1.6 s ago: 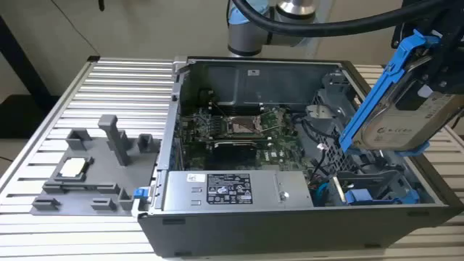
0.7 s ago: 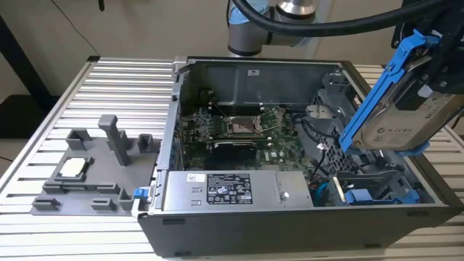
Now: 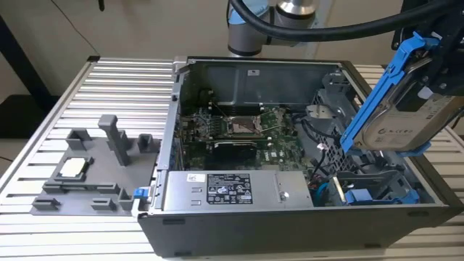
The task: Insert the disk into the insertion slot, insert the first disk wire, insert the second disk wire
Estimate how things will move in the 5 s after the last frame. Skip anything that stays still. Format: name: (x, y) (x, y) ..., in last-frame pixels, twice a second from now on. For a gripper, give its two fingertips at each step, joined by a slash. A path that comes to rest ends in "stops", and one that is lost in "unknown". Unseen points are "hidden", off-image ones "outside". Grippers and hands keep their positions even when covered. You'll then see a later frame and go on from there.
hard disk in blue caddy: (418, 104) (419, 106) (419, 109) (418, 112) (419, 115) (419, 118) (419, 121) (419, 124) (418, 127) (417, 130) (416, 132)
gripper: (394, 96)/(405, 108) (395, 98)/(406, 111) (393, 101)/(404, 114) (394, 104)/(404, 117) (395, 106)/(406, 119) (395, 109)/(406, 122) (395, 112)/(406, 125) (395, 115)/(406, 128) (395, 118)/(406, 131) (395, 121)/(406, 134) (394, 123)/(405, 136)

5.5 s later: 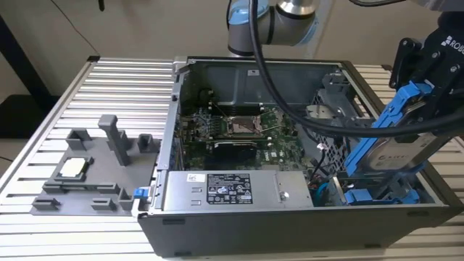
hard disk in blue caddy: (414, 135) (411, 137) (409, 140) (406, 144) (404, 146) (402, 149) (401, 151) (399, 154) (395, 158) (392, 162) (389, 165)
gripper: (392, 126)/(403, 139) (391, 129)/(401, 142) (389, 132)/(399, 145) (387, 135)/(397, 148) (385, 138)/(394, 151) (383, 140)/(392, 153) (381, 143)/(390, 156) (380, 146)/(389, 159) (377, 150)/(385, 163) (374, 154)/(382, 166) (371, 157)/(379, 170)

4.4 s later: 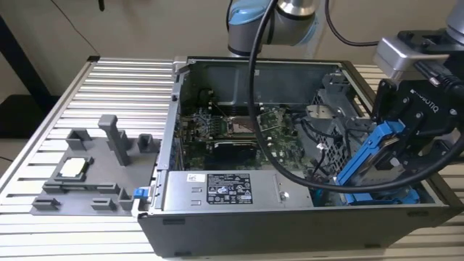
hard disk in blue caddy: (392, 162) (390, 165) (387, 168) (384, 171) (383, 172) (376, 180) (360, 199) stops
gripper: (374, 153)/(383, 166) (372, 157)/(380, 169) (369, 160)/(376, 173) (366, 163)/(374, 176) (366, 164)/(373, 177) (366, 164)/(373, 177) (364, 162)/(374, 179) (364, 162)/(374, 179) (367, 159)/(377, 176) (373, 151)/(385, 168) (379, 143)/(391, 160)

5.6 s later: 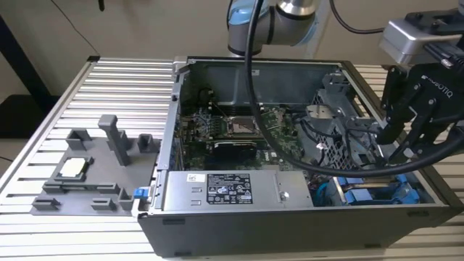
gripper: (384, 142)/(396, 159) (391, 139)/(404, 157) (395, 137)/(408, 154) (393, 137)/(406, 153) (391, 133)/(404, 149) (387, 130)/(400, 146) (384, 129)/(397, 145) (383, 129)/(396, 144) stops

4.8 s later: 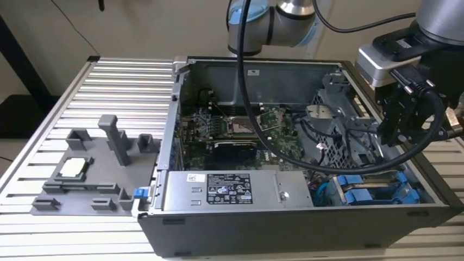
gripper: (384, 130)/(394, 143) (385, 131)/(394, 142) (385, 131)/(394, 142) (387, 134)/(392, 140) (387, 134)/(391, 139) (387, 135)/(391, 139) (386, 136)/(390, 141) (386, 137)/(390, 141) (388, 137)/(392, 142) stops

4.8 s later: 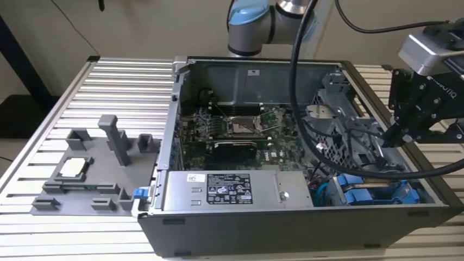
gripper: (390, 138)/(393, 143) (390, 138)/(393, 143) (390, 140)/(393, 145) (394, 147)/(397, 152) (394, 150)/(397, 155) (393, 152)/(396, 157) (391, 154)/(394, 159) (389, 156)/(392, 161) (389, 159)/(392, 164) stops

